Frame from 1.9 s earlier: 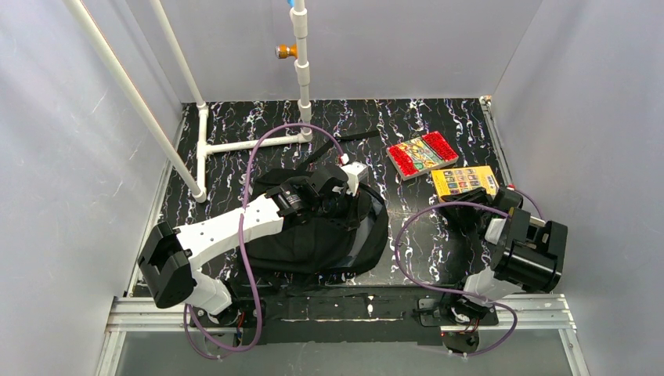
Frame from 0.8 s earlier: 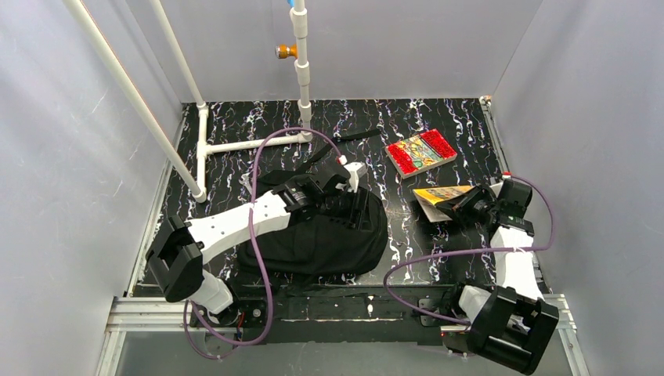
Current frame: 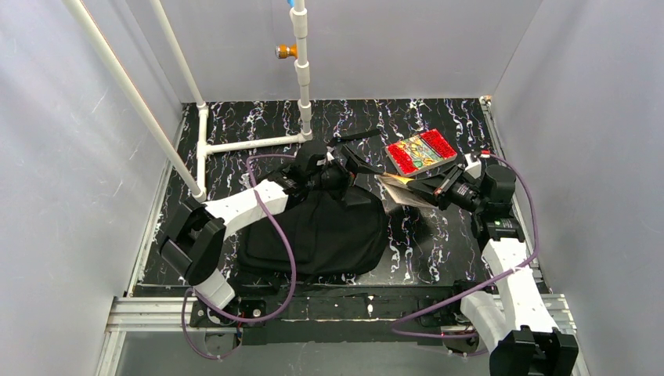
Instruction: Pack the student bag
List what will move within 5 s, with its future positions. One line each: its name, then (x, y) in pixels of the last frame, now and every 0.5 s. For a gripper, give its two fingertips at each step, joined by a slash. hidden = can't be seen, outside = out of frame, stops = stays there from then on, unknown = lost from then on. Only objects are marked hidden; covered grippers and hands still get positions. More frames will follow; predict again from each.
yellow book: (408, 189) (393, 182) (369, 181) (348, 189) (348, 198) (358, 197) (405, 191) (461, 188) (472, 191) (465, 196) (424, 199)
robot's left gripper: (370, 199)/(382, 174) (379, 188)/(385, 171) (357, 190)/(357, 190) (334, 194)/(334, 194) (334, 204)/(334, 204) (340, 201)/(342, 203) (327, 213)/(346, 213) (365, 232)/(386, 245) (365, 230)/(370, 234) (355, 206)/(358, 208) (348, 204)/(348, 204)
robot's right gripper: (409, 183)/(409, 183) (389, 188)/(389, 188) (362, 204)/(373, 211) (371, 205)/(390, 209) (370, 201)/(375, 202) (378, 203)/(378, 203) (456, 190)/(457, 190) (475, 201)/(476, 201) (477, 205)/(478, 206) (467, 206)/(468, 206) (415, 205)/(416, 205)

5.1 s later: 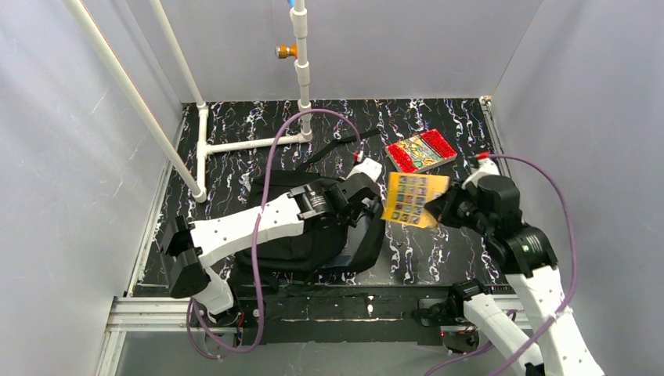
yellow book: (415, 199) (371, 218) hidden hidden hidden hidden hidden hidden hidden hidden hidden
robot's left gripper: (350, 207)/(350, 207) (338, 194)/(338, 194) (345, 197)/(345, 197) (345, 199)/(345, 199) (345, 201)/(345, 201) (362, 228)/(362, 228) (359, 233)/(371, 240) (343, 210)/(364, 222) (325, 205)/(348, 220) (323, 203)/(345, 219) (325, 207)/(350, 221)
robot's right gripper: (427, 205)/(427, 205) (385, 220)/(385, 221) (360, 227)/(361, 228) (330, 223)/(341, 230) (360, 223)/(376, 226) (402, 205)/(427, 209) (411, 195)/(438, 203) (442, 169)/(456, 189) (448, 141)/(457, 155) (448, 161)/(448, 161) (439, 158)/(448, 171)

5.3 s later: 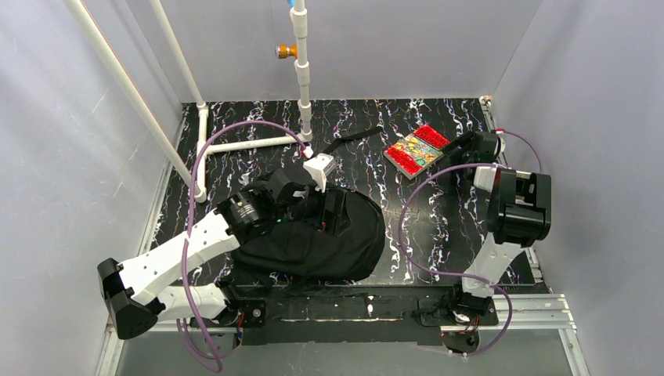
red book: (418, 152) (413, 152) (394, 156) (376, 161) stops
robot's left gripper: (326, 208)/(351, 222) (322, 208)/(348, 222) (318, 201)/(344, 206) (326, 209)/(350, 210) (331, 215)/(353, 213) (330, 222)/(351, 219) (330, 217)/(351, 214) (335, 204)/(353, 196) (341, 190)/(362, 181) (348, 180)/(365, 169) (358, 173)/(368, 166)
robot's right gripper: (444, 147)/(456, 166) (442, 119)/(453, 136) (411, 166)/(414, 171) (399, 178)/(410, 190) (388, 182)/(395, 193) (388, 179)/(392, 191) (391, 187)/(391, 187) (396, 177)/(402, 183) (408, 148)/(423, 158) (398, 150)/(407, 157) (393, 156)/(400, 162)

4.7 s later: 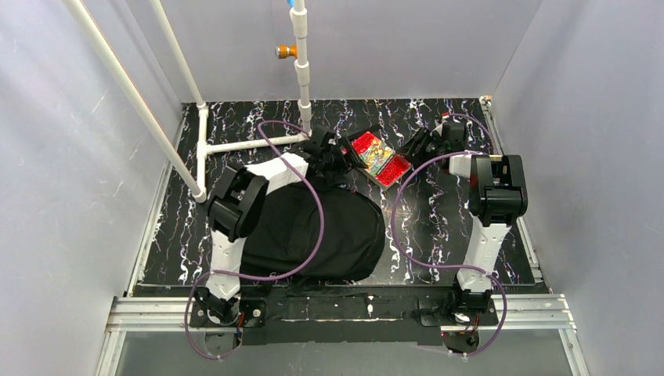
red book: (380, 160) (377, 161) (377, 161) (382, 160) (381, 159) (383, 163) (399, 168) (427, 180) (437, 207) (430, 203) (413, 196)
robot's left gripper: (350, 179)/(366, 168) (359, 172)/(368, 165) (359, 170)/(361, 168) (366, 166)/(368, 164) (369, 159)/(370, 157) (369, 163)/(370, 161) (372, 170)/(374, 166) (358, 173)/(370, 165) (364, 226)/(382, 236) (359, 225)/(367, 233) (348, 205)/(348, 205)
robot's right gripper: (397, 151)/(406, 157) (393, 157)/(399, 163) (394, 161)/(399, 168) (401, 170)/(411, 183) (407, 180)/(414, 199) (404, 165)/(404, 185) (391, 167)/(391, 174) (419, 174)/(419, 179) (439, 202)/(444, 206) (441, 213)/(447, 216) (432, 210)/(437, 212)

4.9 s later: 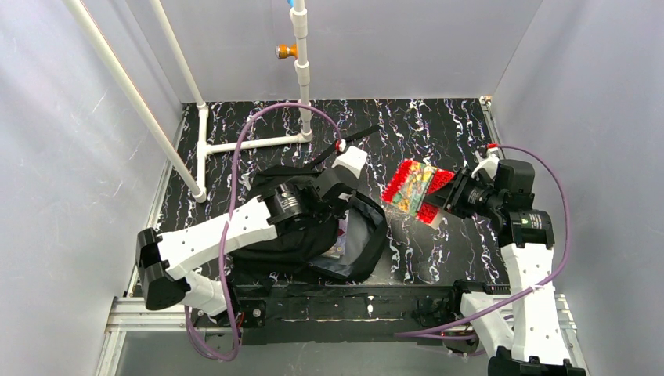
red book: (418, 192) (383, 216) (342, 226) (314, 220) (317, 222) hidden hidden hidden hidden hidden hidden
robot's left gripper: (344, 194)/(344, 194) (342, 192)/(342, 192) (343, 195)/(343, 195) (341, 199)/(341, 199) (342, 202)/(342, 202) (341, 203)/(341, 203) (342, 207)/(342, 207) (326, 224)/(344, 231) (284, 266)/(307, 258) (297, 258)/(309, 253) (283, 228)/(300, 221)
robot's right gripper: (424, 197)/(429, 200) (391, 218)/(394, 221) (345, 232)/(348, 234) (321, 218)/(330, 223) (338, 226)/(350, 228) (336, 231)/(336, 231) (343, 223)/(351, 222) (373, 205)/(387, 204) (365, 207)/(373, 206) (374, 209)/(374, 209) (375, 219)/(379, 219)

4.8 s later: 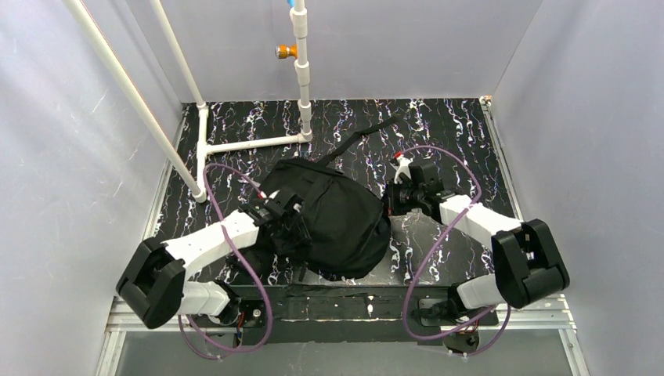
black backpack: (317, 219) (317, 211) stops
robot's left gripper: (296, 247)/(308, 242) (289, 226)/(307, 220) (337, 219)/(358, 235) (346, 213)/(349, 215) (345, 209)/(346, 210) (347, 213)/(347, 213) (349, 216)/(349, 216) stops

